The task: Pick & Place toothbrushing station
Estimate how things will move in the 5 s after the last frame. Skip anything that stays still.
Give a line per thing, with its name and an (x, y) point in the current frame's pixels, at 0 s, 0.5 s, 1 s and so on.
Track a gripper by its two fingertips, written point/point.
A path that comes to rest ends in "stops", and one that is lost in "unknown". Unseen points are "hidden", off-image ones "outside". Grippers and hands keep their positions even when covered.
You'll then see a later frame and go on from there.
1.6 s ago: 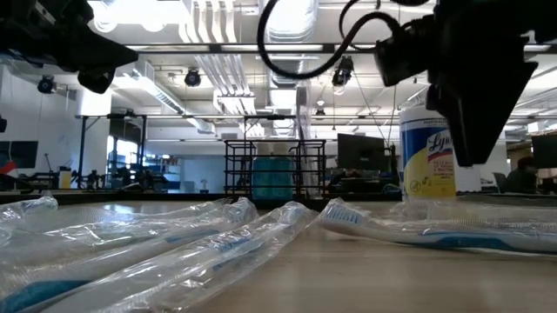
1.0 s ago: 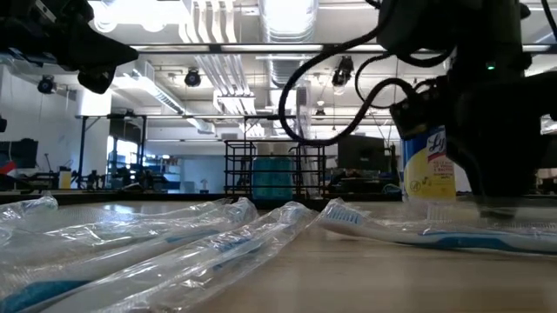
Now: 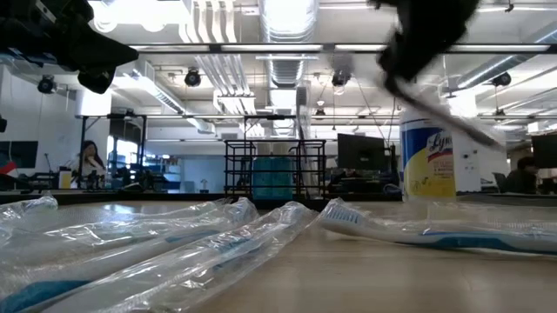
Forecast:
wrapped purple toothbrush: (418, 103) (430, 72) (443, 41) (453, 48) (437, 16) hidden (305, 19) (305, 52) (307, 90) (309, 112) (309, 125)
robot's right gripper: (381, 78)/(380, 79) outside outside (459, 19)/(458, 20) (447, 0)/(446, 1) outside outside (321, 38)/(321, 38) (309, 68)/(309, 68) (311, 90)/(311, 90) (310, 99)/(310, 99)

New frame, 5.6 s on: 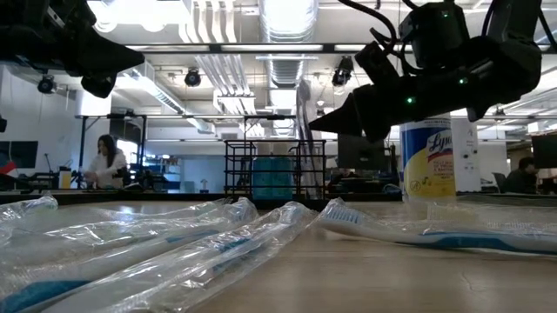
robot's left gripper: (143, 70)/(142, 68) (143, 70)/(142, 68) (143, 70)/(142, 68) (143, 70)/(142, 69) (145, 56)/(144, 55) (146, 63)/(146, 63) (103, 67)/(103, 66) outside (119, 39)/(120, 38) outside outside/(44, 198)
robot's right gripper: (311, 124)/(311, 124) (309, 113)/(312, 113) (347, 4)/(344, 11) outside (429, 21)/(428, 21) (424, 30)/(424, 31) (421, 55)/(421, 55) (423, 59)/(423, 59) stops

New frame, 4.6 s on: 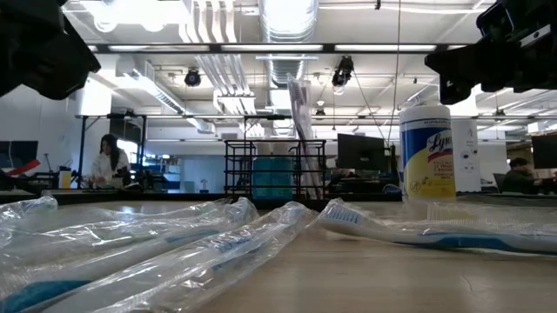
wrapped green toothbrush: (7, 215) (3, 217) (32, 201) (69, 180) (164, 39) (222, 22) (243, 73) (246, 110) (246, 138) (247, 145) (250, 144)
robot's left gripper: outside (7, 222)/(57, 212) (20, 244)/(31, 245) (109, 194)/(109, 194) outside outside (244, 48)/(244, 48) (252, 84)/(252, 84) (252, 117)/(252, 117) (253, 119)/(252, 116) (249, 77)/(244, 65)
robot's right gripper: (426, 60)/(426, 60) (426, 61)/(426, 61) (425, 61)/(425, 61) (425, 63)/(425, 63) (426, 42)/(426, 42) (428, 31)/(427, 31) stops

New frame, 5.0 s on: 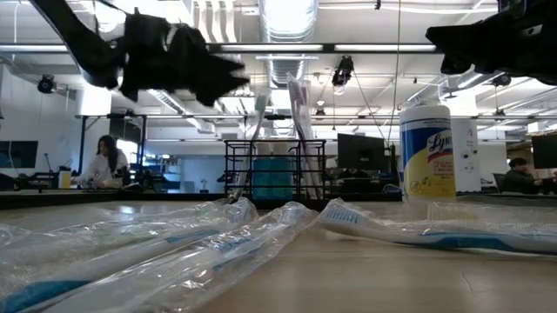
wrapped green toothbrush: (109, 233) (109, 233) (109, 233) (111, 234) (113, 235) (102, 233) (106, 190) (190, 51) (210, 26) (246, 67) (252, 95)
wrapped blue toothbrush: (129, 256) (129, 256) (129, 256) (130, 256) (130, 256) (142, 253) stops
robot's left gripper: (249, 77)/(244, 65) (218, 20)/(217, 18) (188, 78)/(188, 72) (187, 151)/(202, 140) (179, 194)/(196, 198) (175, 233)/(186, 238) (150, 219)/(150, 219) outside outside (249, 39)/(249, 38) (256, 68)/(256, 68)
robot's right gripper: (427, 32)/(427, 32) (427, 32)/(427, 32) (427, 30)/(427, 30) (431, 32)/(431, 32) (431, 33)/(431, 33) (431, 37)/(431, 37) (431, 37)/(431, 37) (431, 34)/(431, 35) (431, 38)/(431, 38) (425, 28)/(425, 28) (428, 14)/(428, 14)

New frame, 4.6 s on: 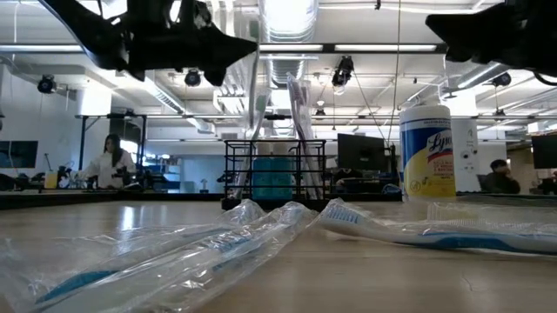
wrapped green toothbrush: (253, 75) (251, 100) (249, 126) (248, 141) stops
wrapped blue toothbrush: (144, 253) (144, 253) (144, 253) (144, 253) (144, 253) (144, 253) (144, 253) (144, 253) (123, 242) (96, 229) (84, 221)
robot's left gripper: (256, 44)/(256, 44) (254, 72)/(254, 72) (254, 93)/(254, 93) (258, 113)/(258, 113) (257, 97)/(254, 92) (221, 15)/outside (173, 19)/(173, 17) (187, 100)/(188, 94) (221, 176)/(242, 170) (199, 212)/(211, 226) (152, 187)/(139, 199)
robot's right gripper: (427, 20)/(427, 20) (428, 14)/(428, 14) (429, 13)/(429, 13) (429, 12)/(429, 12) (429, 12)/(429, 12) (427, 17)/(427, 17) (423, 34)/(423, 34) (423, 36)/(423, 36) (424, 31)/(424, 32) stops

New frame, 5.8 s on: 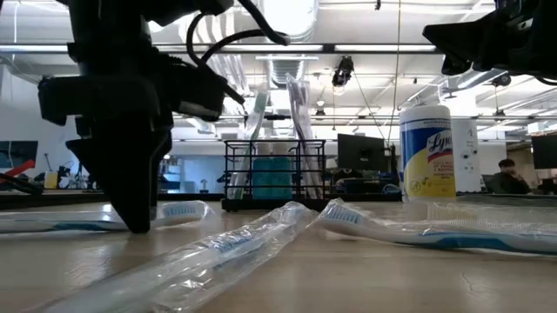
wrapped blue toothbrush: (91, 220) (101, 198) (150, 105) (183, 48) (217, 48) (247, 66) (254, 112) (249, 136) (248, 139) stops
robot's left gripper: (142, 246)/(133, 262) (144, 247)/(143, 248) (200, 58)/(200, 58) (185, 9)/(185, 9) (219, 1)/(219, 1) (256, 32)/(256, 32) (270, 84)/(270, 84) (264, 107)/(264, 107) (258, 107)/(258, 107) (251, 120)/(251, 119) (249, 88)/(246, 78)
robot's right gripper: (424, 30)/(424, 30) (424, 30)/(424, 30) (425, 30)/(424, 30) (425, 28)/(425, 28) (427, 18)/(427, 18) (427, 11)/(427, 11) (427, 8)/(427, 8) (427, 0)/(427, 0) outside (424, 7)/(424, 7) (423, 9)/(423, 10)

